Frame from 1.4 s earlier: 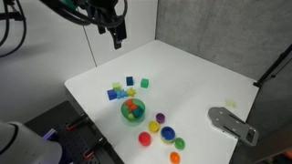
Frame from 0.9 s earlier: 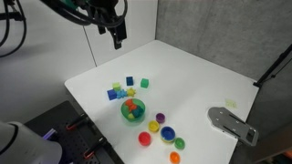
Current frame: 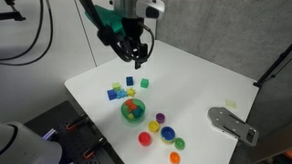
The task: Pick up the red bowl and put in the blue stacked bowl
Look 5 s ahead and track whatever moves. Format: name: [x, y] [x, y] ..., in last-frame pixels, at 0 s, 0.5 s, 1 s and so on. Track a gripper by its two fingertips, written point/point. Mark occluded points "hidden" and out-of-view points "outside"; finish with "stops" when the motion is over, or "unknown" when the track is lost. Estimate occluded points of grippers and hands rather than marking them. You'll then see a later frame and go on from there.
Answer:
red bowl: [145, 139] [145, 139] [145, 139] [145, 139] [145, 139] [145, 139] [145, 139] [145, 140] [146, 142] [150, 145] [161, 143]
gripper: [136, 69]/[124, 55] [140, 98]/[130, 84] [137, 116]/[129, 101] [139, 119]/[132, 104] [146, 135]/[140, 119] [149, 147]/[143, 131] [149, 153]/[144, 137] [149, 153]/[144, 139] [147, 149]/[146, 145] [151, 151]/[151, 149] [162, 149]/[162, 147]

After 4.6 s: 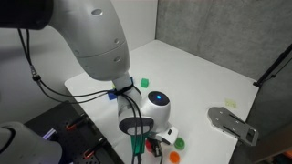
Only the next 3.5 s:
red bowl: [151, 145] [163, 142] [170, 138] [170, 133] [168, 133] stops
gripper: [153, 152]/[152, 150] [165, 148]/[165, 146] [172, 144]/[172, 142] [172, 139]/[172, 138] [170, 136]/[169, 134] [167, 139]/[166, 135] [163, 136]/[159, 123] [157, 120]/[150, 106]

